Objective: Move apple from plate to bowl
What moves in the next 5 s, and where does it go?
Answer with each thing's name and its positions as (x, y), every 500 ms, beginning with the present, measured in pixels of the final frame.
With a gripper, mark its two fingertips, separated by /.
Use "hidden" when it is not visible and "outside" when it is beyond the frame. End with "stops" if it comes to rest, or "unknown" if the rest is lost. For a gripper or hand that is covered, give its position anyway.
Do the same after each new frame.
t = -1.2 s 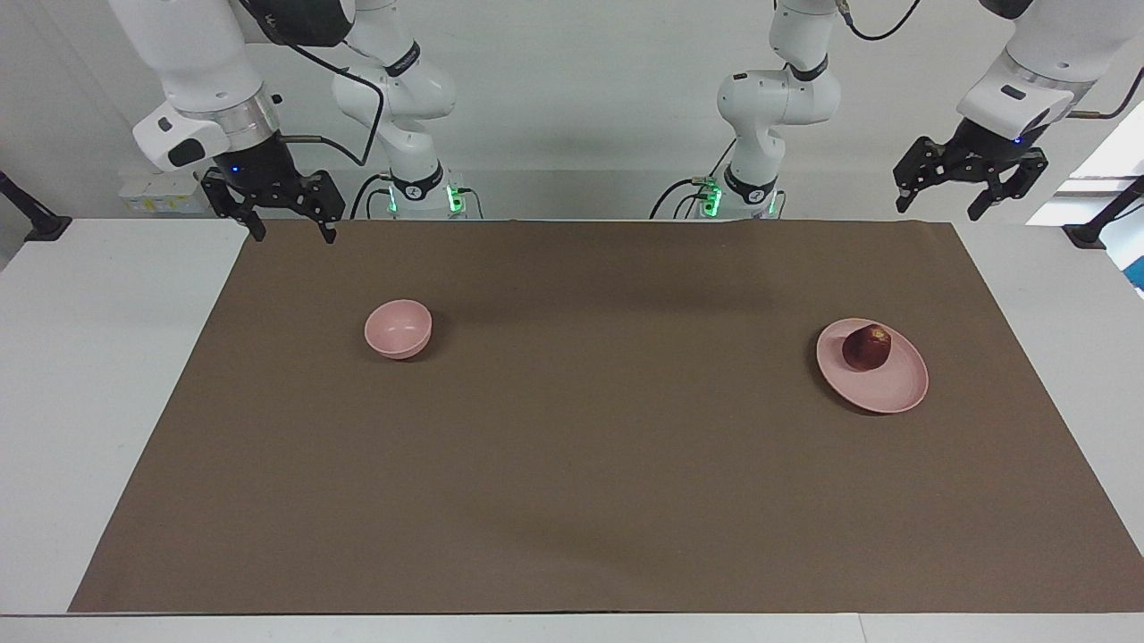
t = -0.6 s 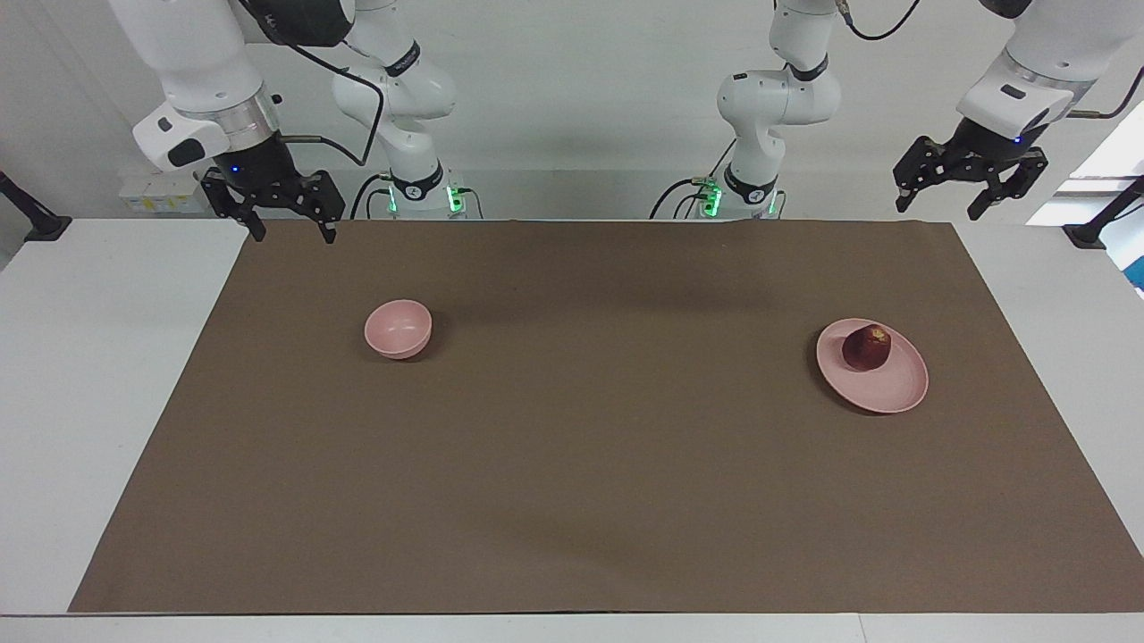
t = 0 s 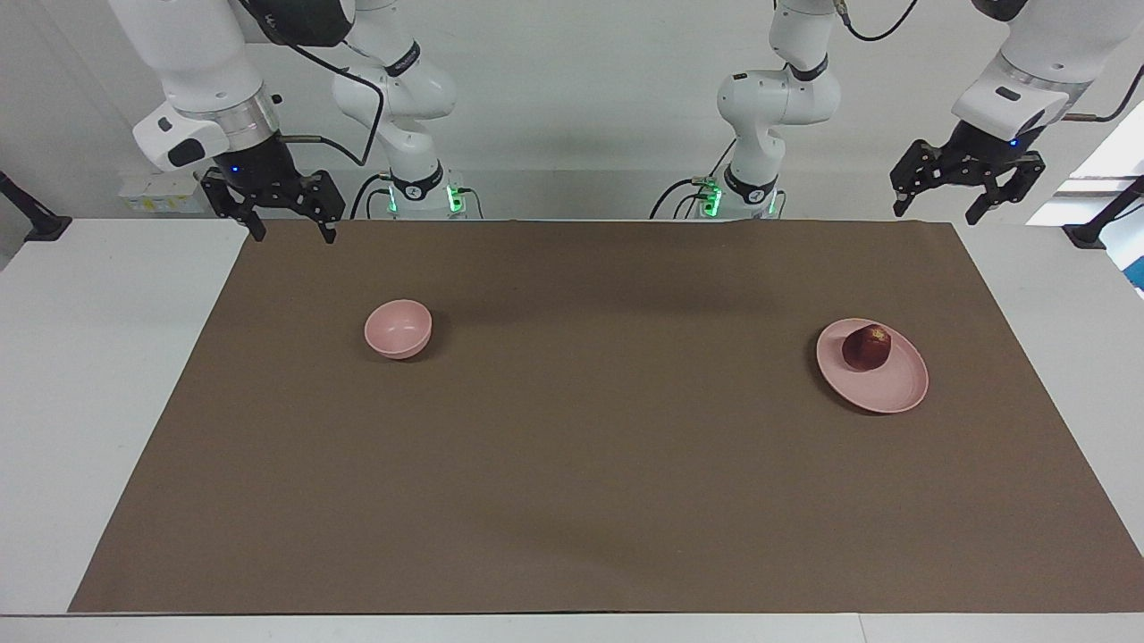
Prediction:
dark red apple: (867, 347) (867, 347) (867, 347) (867, 347) (867, 347) (855, 344) (821, 339) (769, 336) (712, 332) (665, 328) (659, 323)
robot's left gripper: (900, 230)/(965, 235) (881, 289)/(939, 292) (875, 324)/(927, 326) (859, 349)/(907, 350) (853, 357)/(896, 358) (855, 356)/(887, 358) (798, 343)/(828, 348) (718, 336)/(740, 346) (683, 331)/(700, 342) (656, 328)/(676, 341) (643, 326)/(664, 338)
robot's right gripper: (263, 236)/(329, 238) (263, 236)/(329, 239) (262, 236)/(328, 238) (271, 235)/(336, 237) (305, 263)/(366, 265) (396, 295)/(449, 302) (502, 307)/(543, 324) (574, 312)/(599, 342) (617, 319)/(630, 357) (638, 315)/(652, 352) (646, 317)/(658, 347)

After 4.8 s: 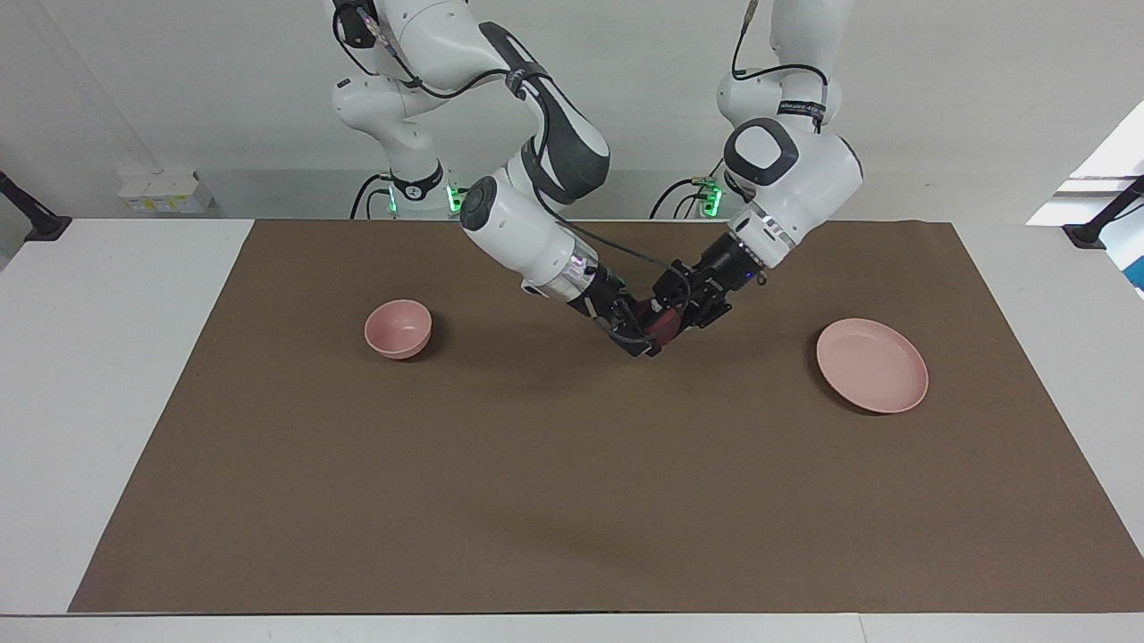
dark red apple: (660, 325) (658, 321) (658, 321) (647, 320) (572, 317) (497, 315) (434, 316) (407, 318) (397, 321) stops
robot's left gripper: (644, 325)/(664, 337) (643, 326)/(664, 338) (646, 315)/(673, 332) (685, 302)/(720, 323) (756, 311)/(809, 327) (820, 292)/(884, 305) (870, 246)/(939, 256) (889, 233)/(957, 240) (897, 230)/(963, 236) stops
robot's right gripper: (641, 313)/(656, 350) (647, 319)/(658, 346) (646, 320)/(657, 346) (622, 317)/(639, 340) (561, 316)/(586, 331) (489, 316)/(522, 325) (406, 320)/(443, 324) (380, 315)/(415, 317) (378, 326)/(410, 328) (370, 329)/(417, 332) (342, 323)/(396, 324)

